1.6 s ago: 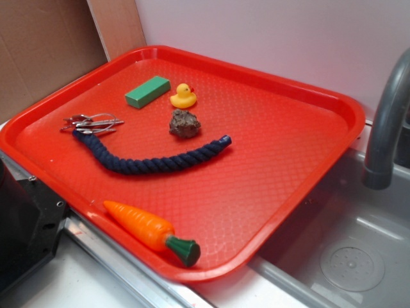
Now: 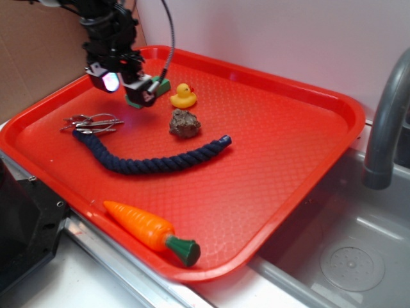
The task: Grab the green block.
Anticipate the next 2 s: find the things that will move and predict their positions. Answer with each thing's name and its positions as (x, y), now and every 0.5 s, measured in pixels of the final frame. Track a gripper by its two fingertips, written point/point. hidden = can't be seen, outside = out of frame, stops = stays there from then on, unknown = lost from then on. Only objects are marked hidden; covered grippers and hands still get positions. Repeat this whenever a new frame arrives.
green block: (147, 92) (146, 93) (127, 79) (87, 38) (78, 6)
yellow rubber duck: (183, 97) (189, 95) (193, 94) stops
robot's right gripper: (119, 83)/(149, 92) (147, 80)/(174, 90) (132, 81)/(153, 88) (97, 17)/(123, 19) outside

